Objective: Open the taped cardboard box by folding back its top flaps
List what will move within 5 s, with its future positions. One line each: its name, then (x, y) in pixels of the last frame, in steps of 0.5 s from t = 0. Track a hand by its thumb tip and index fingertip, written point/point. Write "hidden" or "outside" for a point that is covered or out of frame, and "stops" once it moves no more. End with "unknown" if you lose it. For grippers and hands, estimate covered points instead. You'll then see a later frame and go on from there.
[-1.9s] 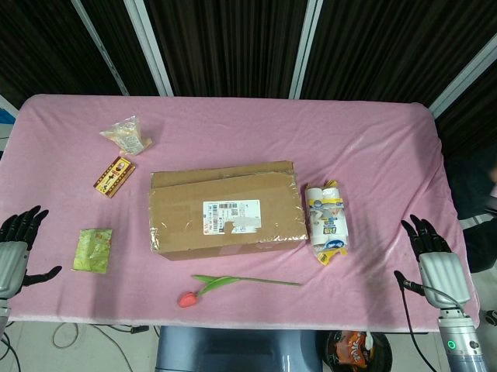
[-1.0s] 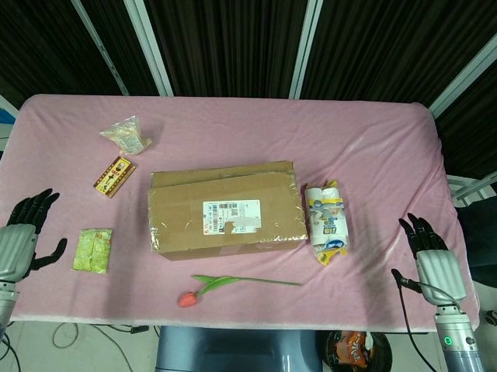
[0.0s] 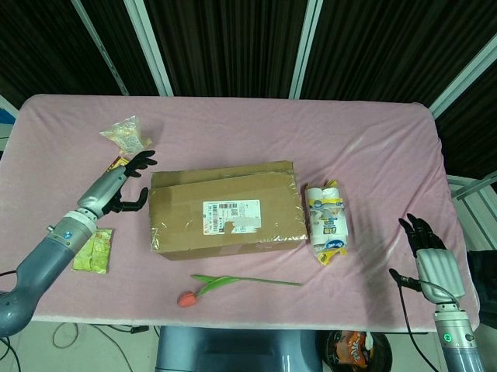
brown cardboard box: (227, 211) (227, 211) (228, 211) (238, 211) (237, 211) (236, 219) stops
left robot hand: (146, 188)/(155, 152) (165, 192)/(175, 160) (170, 188)/(182, 153) (185, 199)/(201, 158) (195, 236)/(218, 191) (199, 264)/(217, 211) (139, 239)/(137, 172) (86, 243)/(67, 183) (53, 243)/(23, 188) stops
right robot hand: (390, 269)/(399, 219) (390, 268)/(400, 218) (390, 269)/(400, 219) (389, 270)/(399, 220) (389, 270)/(398, 220) (389, 270)/(399, 220) (391, 268)/(401, 216) (358, 249)/(362, 193) (319, 238)/(318, 181) (286, 239)/(282, 184) (282, 229)/(280, 177)

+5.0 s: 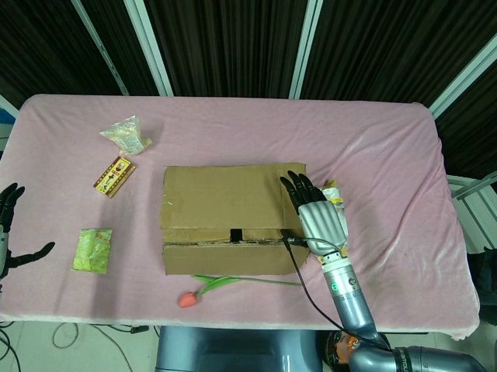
brown cardboard box: (236, 219) (236, 218) (236, 217) (236, 216) (235, 206) (234, 188) (237, 217) stops
left robot hand: (54, 243)/(24, 187) (54, 242)/(23, 186) (55, 242)/(25, 187) (54, 241)/(23, 186) (54, 241)/(23, 185) (55, 241)/(25, 186) (57, 242)/(30, 187) (60, 245)/(39, 188) (68, 243)/(57, 186) (120, 208)/(144, 176) (189, 201)/(219, 180)
right robot hand: (282, 229)/(280, 177) (280, 228)/(280, 177) (280, 222)/(280, 169) (280, 202)/(281, 144) (275, 144)/(283, 90) (270, 124)/(275, 70) (280, 137)/(284, 83) (340, 185)/(345, 132) (400, 238)/(414, 188) (408, 239)/(426, 192) (410, 238)/(430, 191)

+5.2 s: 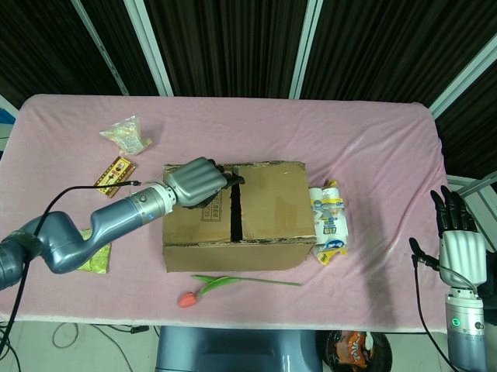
brown cardboard box: (237, 217) (237, 217) (237, 217) (237, 217) (235, 219) (233, 221) (232, 221) (231, 222) (228, 222) (215, 221) (209, 223)
left robot hand: (213, 198)/(245, 181) (228, 206)/(256, 194) (232, 209)/(259, 198) (236, 212)/(262, 202) (234, 215)/(259, 207) (229, 211)/(256, 200) (213, 201)/(242, 190) (194, 196)/(225, 185) (165, 205)/(196, 192) (117, 222)/(151, 206) (74, 243)/(101, 211)

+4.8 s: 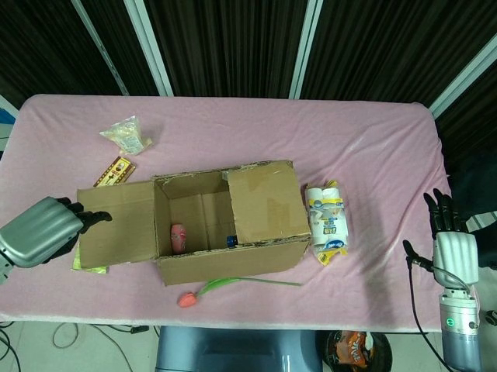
brown cardboard box: (205, 222) (217, 223) (225, 223) stops
left robot hand: (76, 237)/(112, 218) (68, 253)/(79, 198) (57, 260)/(40, 203) (54, 260)/(31, 204) stops
right robot hand: (405, 240)/(425, 193) (402, 237)/(422, 189) (379, 218)/(385, 174) (317, 192)/(295, 169) (241, 212)/(226, 205) (214, 219)/(202, 214) (222, 217)/(208, 205) (231, 212)/(214, 198) (240, 208)/(219, 191) (252, 200)/(229, 183) (273, 190)/(248, 164)

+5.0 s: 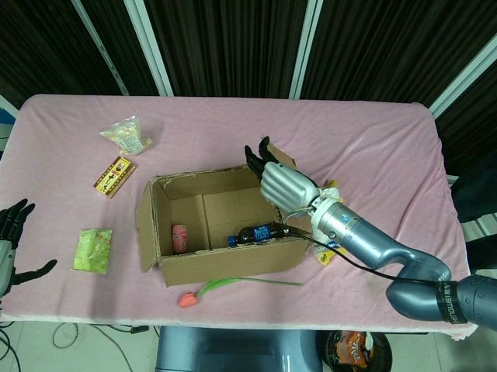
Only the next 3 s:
brown cardboard box: (225, 222) (225, 222) (226, 222) (237, 215) (237, 217) stops
right robot hand: (273, 190)/(248, 164) (292, 181)/(266, 155) (304, 189)/(278, 163) (335, 194)/(312, 164) (364, 219)/(352, 180) (392, 244)/(391, 196) (409, 260)/(415, 206)

